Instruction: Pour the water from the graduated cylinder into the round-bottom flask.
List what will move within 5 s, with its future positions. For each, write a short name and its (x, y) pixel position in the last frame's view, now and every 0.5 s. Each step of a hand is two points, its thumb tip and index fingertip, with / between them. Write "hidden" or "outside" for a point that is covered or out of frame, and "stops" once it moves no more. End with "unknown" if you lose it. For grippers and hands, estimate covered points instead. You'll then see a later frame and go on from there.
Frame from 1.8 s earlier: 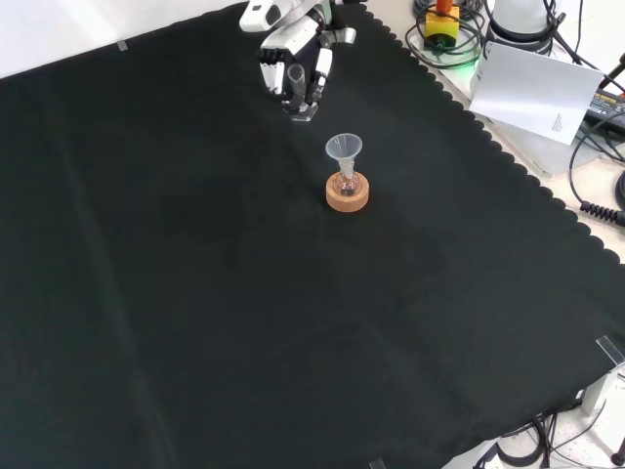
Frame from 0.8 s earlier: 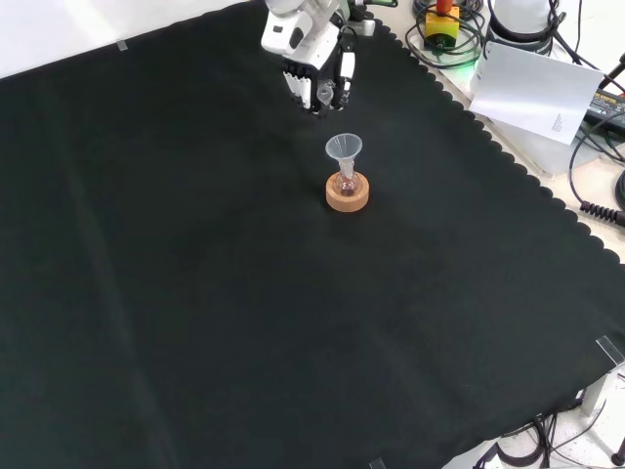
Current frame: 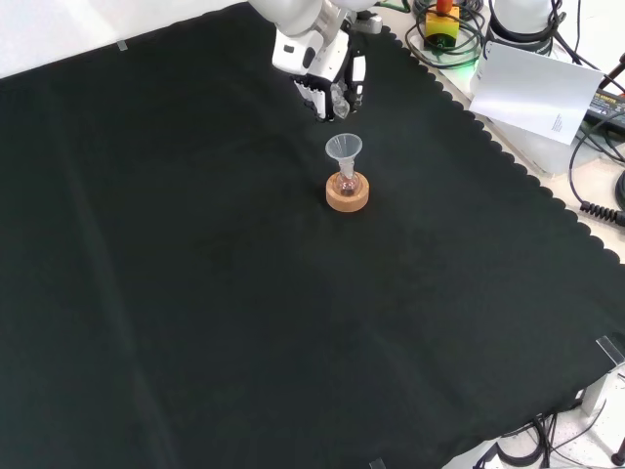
clear graduated cylinder: (337, 99) (338, 101) (338, 104) (339, 107) (340, 108) stops
white five-fingered robot hand: (355, 105)/(330, 117) (355, 106)/(331, 120) (355, 107)/(332, 122) (355, 107)/(333, 124) (356, 108)/(334, 125) (359, 110)/(337, 128) (359, 108)/(338, 127) stops

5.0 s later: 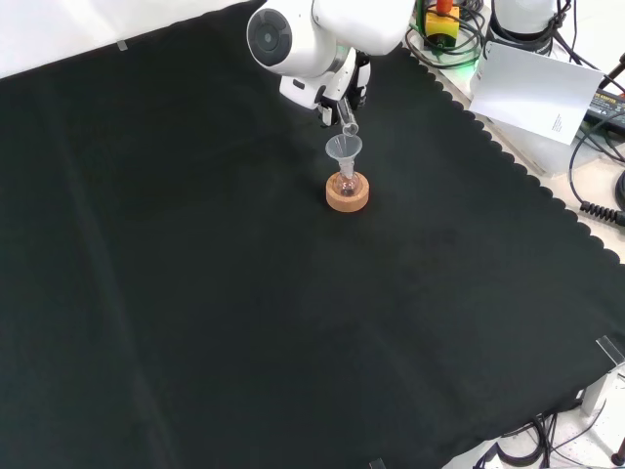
white five-fingered robot hand: (357, 104)/(337, 122) (355, 102)/(335, 120) (353, 100)/(332, 119) (352, 100)/(331, 119) (352, 100)/(331, 119) (351, 99)/(330, 117) (349, 98)/(328, 115) stops

